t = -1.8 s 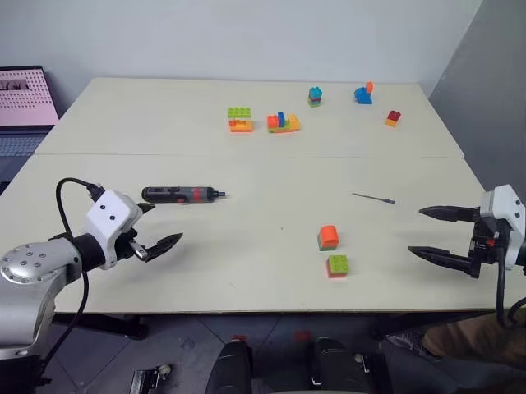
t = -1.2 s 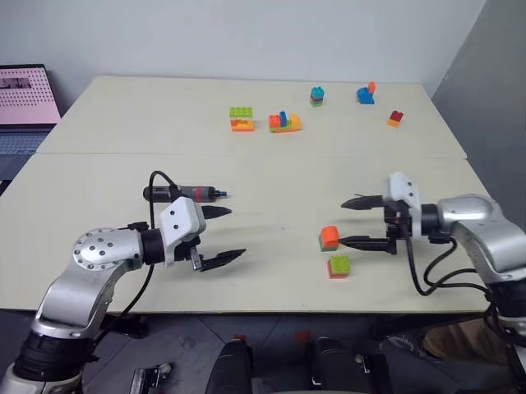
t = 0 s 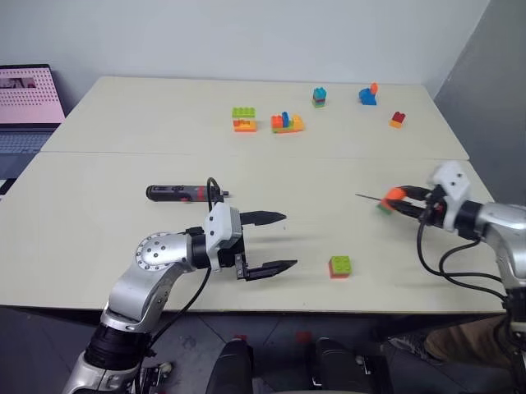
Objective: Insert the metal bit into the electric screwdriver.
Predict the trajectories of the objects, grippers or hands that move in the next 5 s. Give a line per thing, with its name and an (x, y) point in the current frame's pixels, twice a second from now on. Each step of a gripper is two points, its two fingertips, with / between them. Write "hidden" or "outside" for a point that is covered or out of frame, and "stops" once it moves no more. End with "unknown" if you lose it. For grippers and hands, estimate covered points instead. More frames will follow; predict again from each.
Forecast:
orange and green toy block: (392, 200) (454, 207) (462, 207) (463, 207) (464, 208) (464, 208) (463, 208) (463, 207) (466, 208) stops
lime and red toy block: (339, 267) (337, 265) (336, 265) (337, 265) (338, 266) (361, 262) (415, 247) (470, 233) hidden hidden (477, 236)
left gripper: (287, 217)/(298, 261) (301, 217)/(309, 263) (291, 225)/(296, 269) (283, 233)/(287, 277) (277, 241)/(279, 286) (279, 238)/(283, 283) (290, 227)/(295, 272) (300, 216)/(307, 261) (251, 194)/(258, 234) (202, 172)/(208, 204) (207, 179)/(213, 209)
right gripper: (397, 189)/(387, 202) (457, 197)/(445, 205) (467, 186)/(441, 205) (417, 208)/(399, 231) (355, 240)/(351, 264) (356, 251)/(352, 269) (410, 238)/(400, 250) (465, 226)/(449, 231) (424, 213)/(405, 238) (364, 208)/(354, 250) (351, 216)/(340, 259)

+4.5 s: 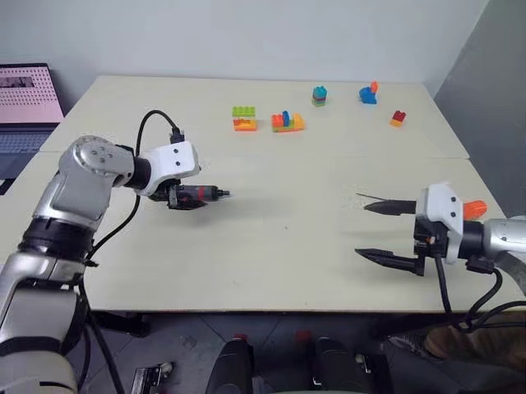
orange and green toy block: (470, 210) (470, 210) (469, 209) (468, 209) (466, 207) hidden hidden (458, 204) hidden hidden hidden
lime and red toy block: hidden (477, 236) (476, 236) (476, 236) (473, 233) hidden hidden (465, 230) hidden hidden hidden
black electric screwdriver: (187, 194) (186, 193) (184, 193) (187, 193) (261, 185) (264, 187) (263, 189) (262, 189) (259, 191) (258, 190) (264, 190)
thin metal bit: (378, 198) (378, 197) (377, 196) (377, 196) (375, 195) (373, 195) (370, 194) (370, 194) (366, 194) (359, 199) (349, 179)
left gripper: (202, 172)/(208, 204) (207, 179)/(213, 209) (209, 185)/(213, 208) (211, 187)/(215, 201) (276, 164)/(280, 176) (270, 163)/(278, 174) (262, 164)/(273, 174) (261, 165)/(272, 176) (258, 167)/(269, 178) (258, 166)/(269, 177) (265, 164)/(276, 176)
right gripper: (364, 208)/(354, 250) (351, 216)/(340, 259) (347, 218)/(335, 261) (353, 214)/(340, 257) (369, 204)/(358, 248) (369, 197)/(357, 241) (366, 188)/(355, 232) (367, 184)/(356, 215) (367, 188)/(357, 205) (363, 193)/(355, 202) (353, 172)/(347, 179)

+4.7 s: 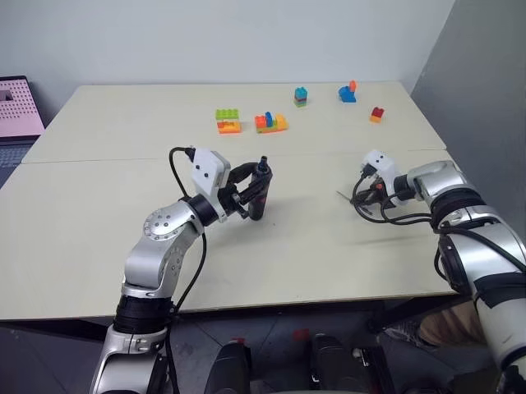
black electric screwdriver: (259, 190) (267, 190) (276, 191) (285, 194) (285, 196) (284, 198) stops
thin metal bit: (355, 203) (345, 164) (335, 124) (321, 100) (306, 107) (291, 115) (294, 121) (290, 130) (290, 135) (292, 140) (292, 144)
left gripper: (260, 165)/(270, 176) (269, 164)/(279, 175) (277, 163)/(287, 173) (287, 166)/(297, 177) (285, 169)/(296, 180) (284, 172)/(295, 183) (284, 172)/(295, 183) (284, 172)/(295, 183) (284, 172)/(295, 183) (285, 173)/(296, 185) (287, 175)/(298, 187)
right gripper: (360, 195)/(353, 202) (349, 158)/(343, 164) (338, 121)/(333, 126) (322, 98)/(318, 103) (307, 106)/(303, 110) (292, 114)/(288, 118) (295, 120)/(291, 124) (292, 129)/(288, 133) (292, 133)/(288, 137) (293, 138)/(289, 142) (292, 147)/(288, 151)

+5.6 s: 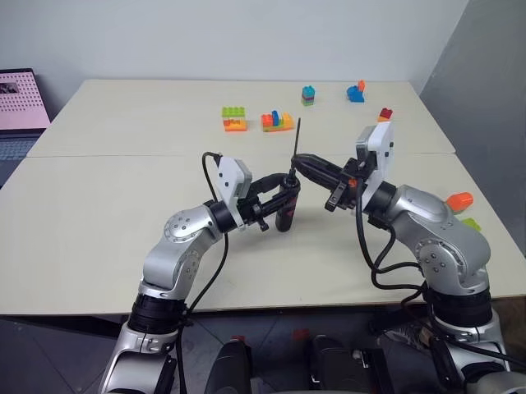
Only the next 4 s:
thin metal bit: (296, 145) (296, 146) (297, 145) (298, 147) (298, 147) (299, 146) (311, 162) (327, 196) (344, 231)
left gripper: (289, 176)/(300, 189) (289, 175)/(300, 189) (289, 175)/(300, 189) (289, 175)/(300, 189) (289, 175)/(300, 189) (290, 174)/(301, 188) (295, 179)/(302, 192) (301, 192)/(302, 205) (307, 205)/(302, 218)
right gripper: (296, 156)/(292, 160) (298, 150)/(288, 162) (300, 141)/(282, 164) (297, 132)/(281, 152) (296, 137)/(285, 145) (294, 139)/(280, 160) (330, 149)/(316, 177) (364, 168)/(355, 199) (398, 186)/(393, 221)

